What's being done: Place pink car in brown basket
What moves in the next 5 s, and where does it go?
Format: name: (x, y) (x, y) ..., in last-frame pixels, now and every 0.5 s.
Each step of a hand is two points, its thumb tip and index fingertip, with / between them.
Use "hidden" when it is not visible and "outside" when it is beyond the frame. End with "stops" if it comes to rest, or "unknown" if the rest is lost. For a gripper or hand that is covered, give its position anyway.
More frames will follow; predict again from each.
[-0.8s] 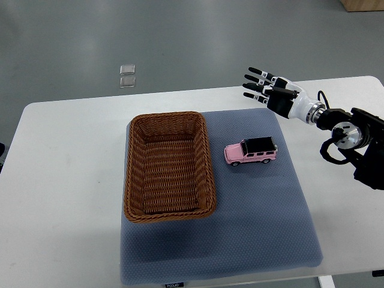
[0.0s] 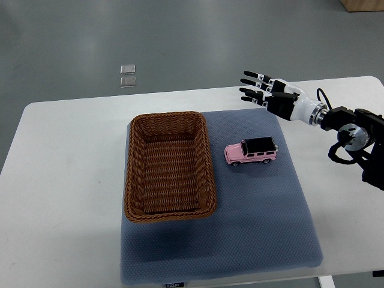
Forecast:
pink toy car: (251, 151) (251, 151) (251, 151) (251, 152) (250, 149) (239, 142) (214, 137) (190, 132) (176, 140) (167, 150) (161, 165)
black and white robot hand: (245, 93)/(244, 73) (250, 116)/(238, 80) (255, 146)/(234, 112) (257, 163)/(234, 137) (254, 157)/(237, 141) (243, 150)/(227, 133) (220, 145)/(202, 127) (197, 140)/(178, 121) (183, 147)/(164, 128) (174, 155)/(156, 135) (185, 129)/(168, 97)

